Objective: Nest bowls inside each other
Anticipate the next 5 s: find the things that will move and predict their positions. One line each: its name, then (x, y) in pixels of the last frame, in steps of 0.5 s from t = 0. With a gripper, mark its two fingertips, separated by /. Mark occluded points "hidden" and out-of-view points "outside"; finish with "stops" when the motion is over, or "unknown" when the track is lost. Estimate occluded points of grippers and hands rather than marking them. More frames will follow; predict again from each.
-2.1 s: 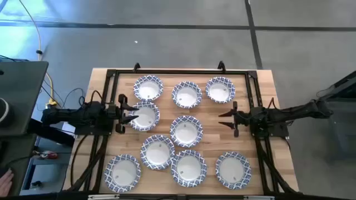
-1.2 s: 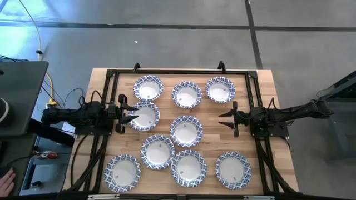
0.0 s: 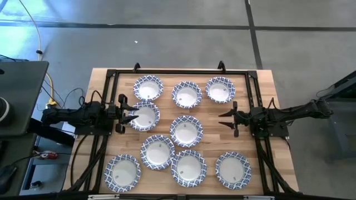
robot's left gripper: (139, 110)/(139, 116) (139, 110)/(139, 116) (139, 110)/(139, 116) (139, 107)/(139, 112) (139, 106)/(139, 112) (139, 107)/(139, 112) (139, 107)/(139, 112) (139, 107)/(139, 111) (135, 101)/(135, 106) (135, 99)/(134, 103) (136, 96)/(136, 100)
robot's right gripper: (218, 122)/(218, 117) (218, 122)/(218, 117) (218, 122)/(218, 117) (218, 122)/(218, 117) (219, 115)/(219, 110) (218, 120)/(218, 115) (218, 121)/(218, 116) (219, 116)/(219, 112) (223, 104)/(223, 100) (228, 83)/(232, 81) (233, 85)/(238, 85)

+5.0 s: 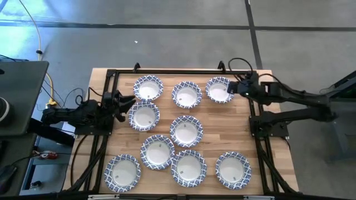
robot's right gripper: (233, 85)/(238, 85) (238, 91)/(243, 92) (229, 97)/(233, 98) (232, 99)/(235, 102) (230, 101)/(233, 103) (228, 99)/(231, 101) (228, 98)/(230, 101) (226, 98)/(229, 100) (226, 97)/(227, 98) (223, 96)/(224, 97) (222, 95)/(223, 95)

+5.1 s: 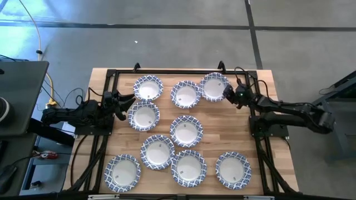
blue-patterned paper bowl: (215, 87) (214, 87) (212, 89) (208, 89) (204, 94) (193, 112) (190, 119) (187, 126) (188, 129) stops
robot's right gripper: (223, 94)/(223, 95) (224, 92)/(224, 93) (221, 96)/(221, 97) (219, 96)/(219, 96) (217, 100)/(217, 100) (207, 114)/(207, 114) (203, 124)/(204, 125) (199, 128)/(200, 128) (198, 128)/(200, 129) (202, 127)/(205, 127) (203, 126)/(209, 127)

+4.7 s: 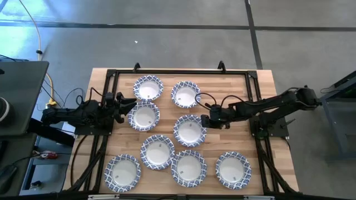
robot's left gripper: (137, 100)/(137, 103) (137, 99)/(137, 103) (137, 100)/(138, 102) (138, 100)/(139, 102) (126, 92)/(129, 93) (126, 97)/(128, 97) (127, 94)/(130, 92) (131, 94)/(134, 92) (132, 94)/(135, 92) (134, 95)/(138, 93) (137, 93)/(140, 90)
robot's right gripper: (203, 126)/(208, 127) (202, 120)/(208, 120) (202, 99)/(207, 100) (201, 91)/(205, 93) (200, 89)/(204, 91) (193, 86)/(196, 88) (189, 88)/(191, 89) (188, 92)/(190, 93) stops

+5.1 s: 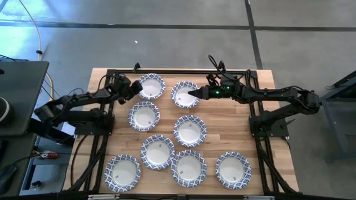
blue-patterned paper bowl: (151, 87) (152, 86) (152, 86) (154, 85) (155, 82) (156, 79) (157, 74) (157, 72) (161, 74) (165, 78) (168, 81)
robot's left gripper: (137, 93)/(140, 90) (139, 92)/(142, 89) (139, 91)/(141, 90) (141, 90)/(141, 90) (144, 86)/(144, 86) (146, 83)/(146, 83) (146, 77)/(146, 77) (146, 76)/(146, 76) (149, 78)/(149, 78) (152, 82)/(152, 82) (155, 84)/(155, 84)
robot's right gripper: (188, 93)/(190, 93) (188, 93)/(190, 93) (188, 93)/(190, 93) (188, 93)/(190, 93) (189, 94)/(190, 93) (190, 91)/(192, 90) (192, 88)/(194, 88) (199, 78)/(201, 78) (205, 73)/(207, 73) stops

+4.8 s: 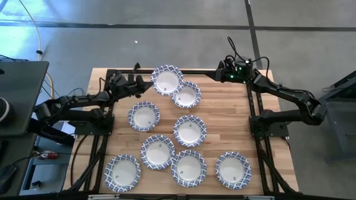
blue-patterned paper bowl: (167, 81) (169, 82) (170, 83) (172, 86) (175, 92) (176, 95) (177, 101) (178, 109) (180, 119) (186, 128) (189, 131)
robot's left gripper: (154, 83)/(154, 83) (155, 85)/(156, 85) (156, 85)/(156, 85) (158, 88)/(158, 87) (160, 93)/(160, 93) (161, 97)/(161, 97) (162, 101)/(162, 101) (162, 109)/(162, 109) (165, 117)/(165, 117) (174, 125)/(174, 125) (176, 128)/(176, 128)

